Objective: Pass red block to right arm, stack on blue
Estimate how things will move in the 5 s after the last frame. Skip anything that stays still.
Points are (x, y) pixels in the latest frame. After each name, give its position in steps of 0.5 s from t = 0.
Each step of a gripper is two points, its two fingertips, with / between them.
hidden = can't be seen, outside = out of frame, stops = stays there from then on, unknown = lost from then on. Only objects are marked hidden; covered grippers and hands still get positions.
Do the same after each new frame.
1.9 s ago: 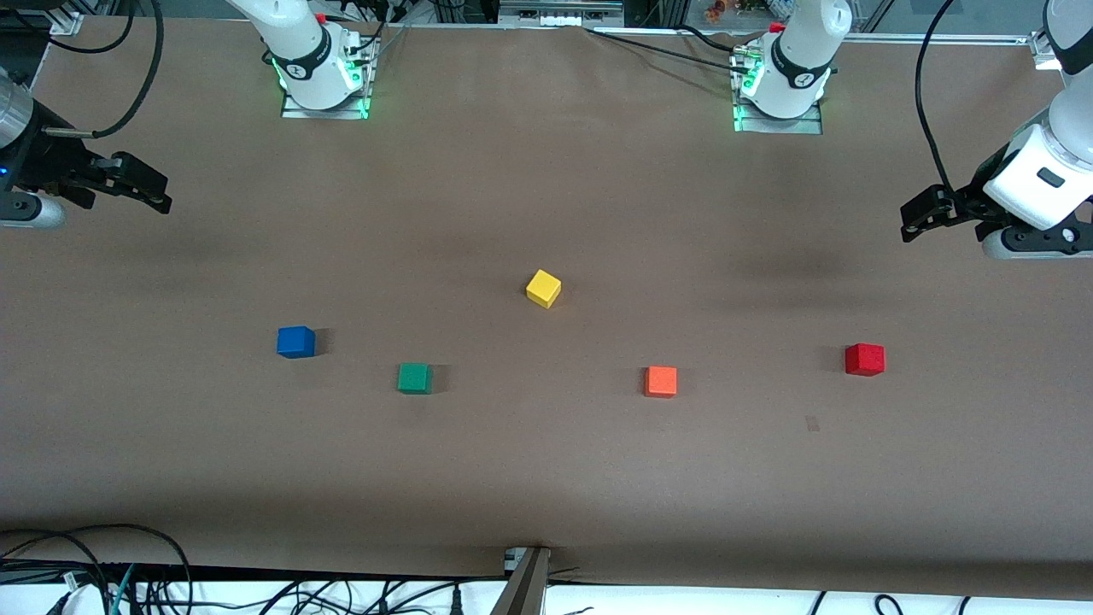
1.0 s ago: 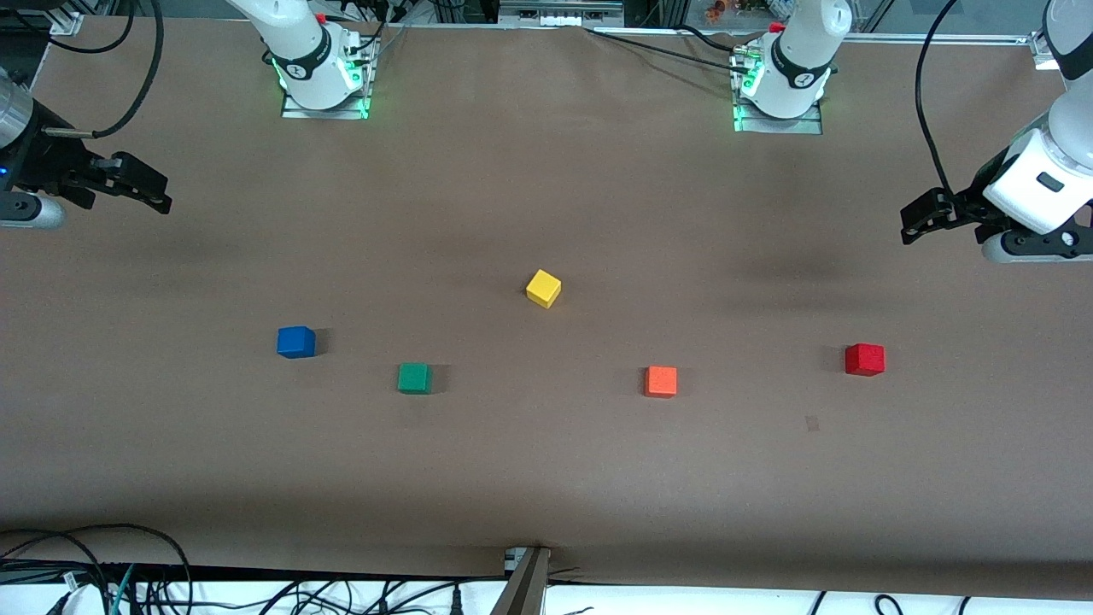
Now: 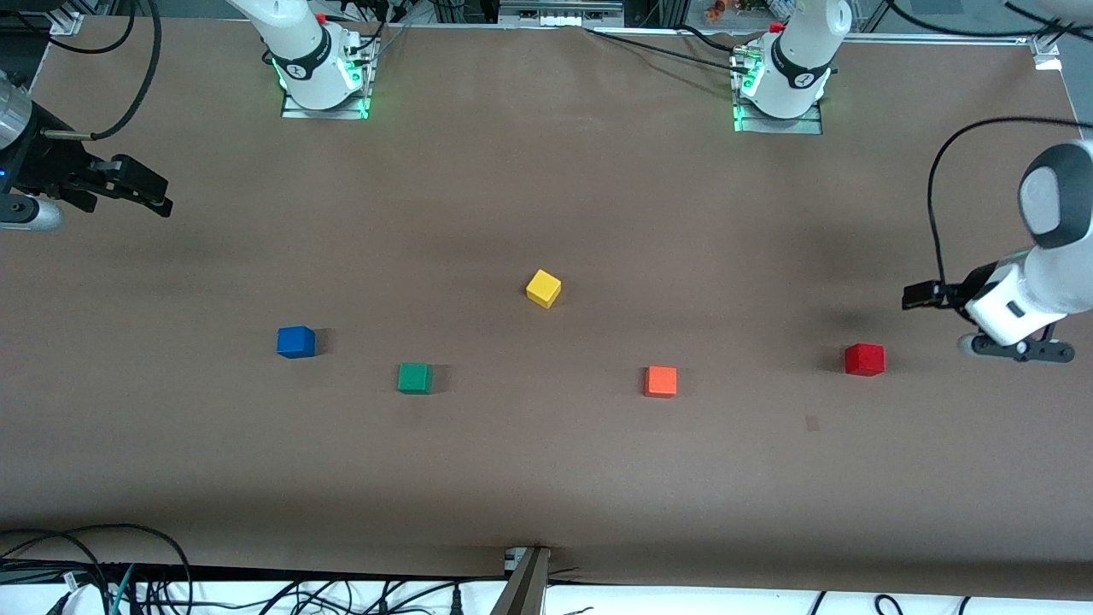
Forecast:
red block: (866, 359) (866, 359) (866, 359) (866, 359) (868, 361) (858, 367) (788, 362) (683, 330) (603, 306) (548, 294) (540, 296)
robot's left gripper: (904, 305)/(960, 311) (872, 346)/(922, 356) (859, 355)/(907, 364) (844, 360)/(889, 369) (847, 363)/(874, 368) (856, 360)/(884, 371) (772, 352)/(791, 377) (666, 315)/(673, 349) (587, 287)/(586, 324) (525, 280)/(526, 316) (524, 283)/(525, 319)
robot's right gripper: (96, 206)/(166, 211) (97, 207)/(166, 211) (98, 207)/(167, 211) (99, 207)/(168, 211) (101, 207)/(169, 211) (100, 208)/(169, 211) (100, 209)/(168, 212) (99, 211)/(168, 215) (107, 230)/(175, 233) (157, 245)/(220, 236) (271, 246)/(306, 228)

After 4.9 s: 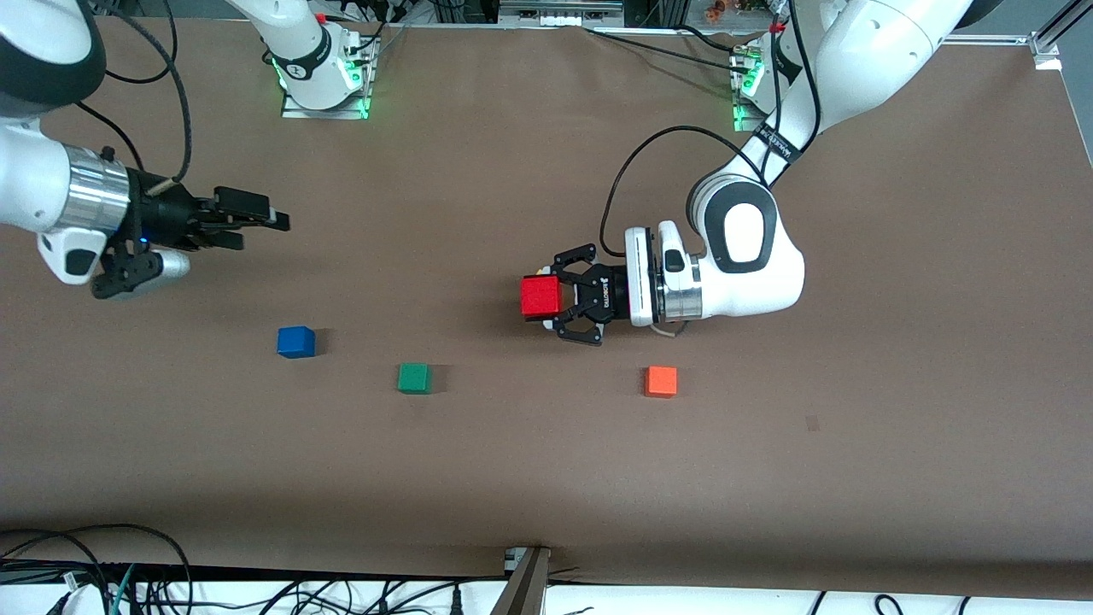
red block: (540, 296) (540, 296) (540, 296) (540, 296) (540, 296) (540, 296) (540, 296) (540, 296) (531, 298) (454, 302) (377, 305)
robot's right gripper: (247, 243)/(289, 225) (353, 281)/(357, 275) (426, 320)/(412, 314) (493, 332)/(486, 319) (507, 327)/(502, 311) (529, 316)/(525, 303) (531, 313)/(525, 299) (536, 311)/(533, 303) (534, 313)/(531, 305) (473, 323)/(469, 315) (373, 320)/(377, 310)

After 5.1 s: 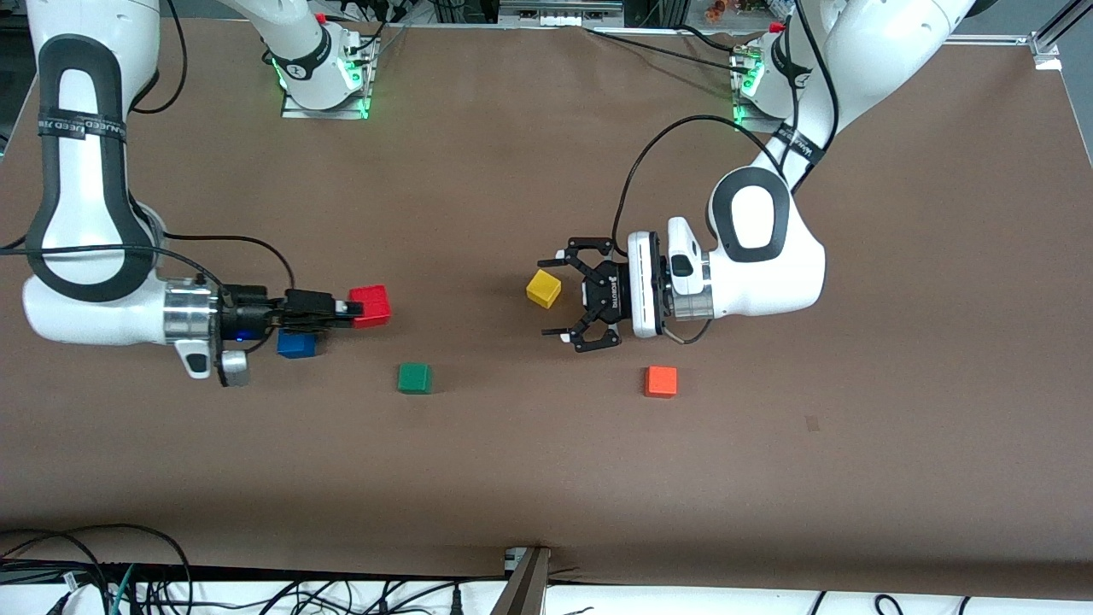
red block: (369, 306) (337, 317) (305, 328) (273, 338) (271, 337) (273, 337) (282, 338) stops
robot's left gripper: (538, 267)/(542, 329) (546, 258)/(555, 320) (593, 237)/(608, 294) (695, 241)/(736, 287) (824, 270)/(877, 305) (893, 266)/(962, 290) (928, 247)/(1005, 253) (909, 200)/(980, 206) stops
robot's right gripper: (361, 319)/(366, 310) (260, 312)/(278, 302) (223, 331)/(250, 323) (252, 349)/(281, 342) (251, 346)/(280, 341) (249, 342)/(278, 338) (261, 344)/(289, 340) stops

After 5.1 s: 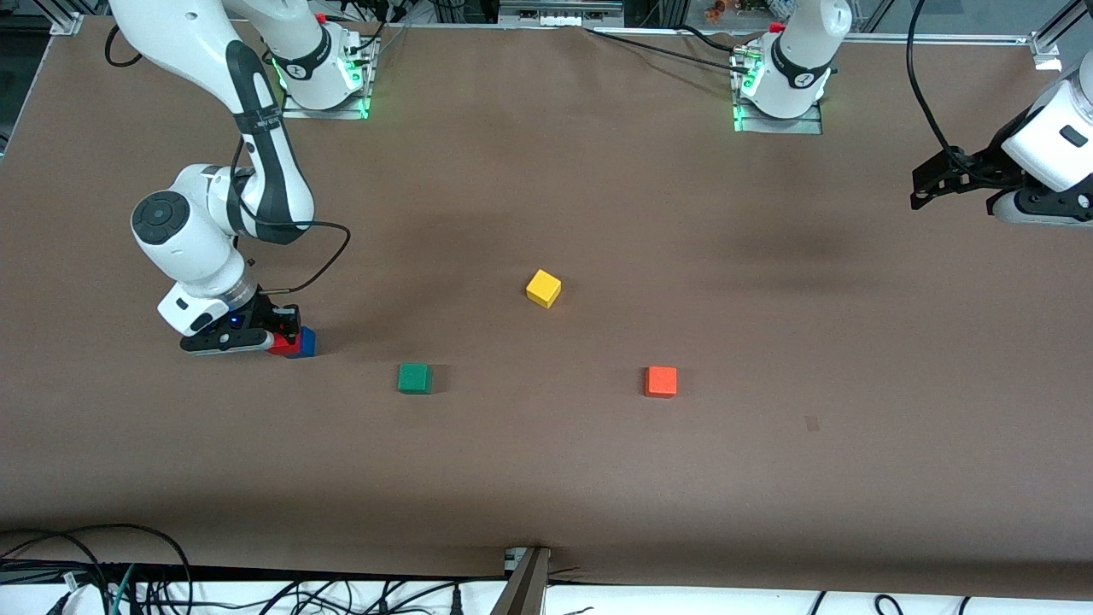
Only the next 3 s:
robot's right gripper: (261, 344)/(290, 342) (261, 344)/(290, 342) (265, 344)/(293, 342) (253, 340)/(302, 336) (209, 316)/(260, 313) (139, 256)/(198, 256) (96, 224)/(159, 225)

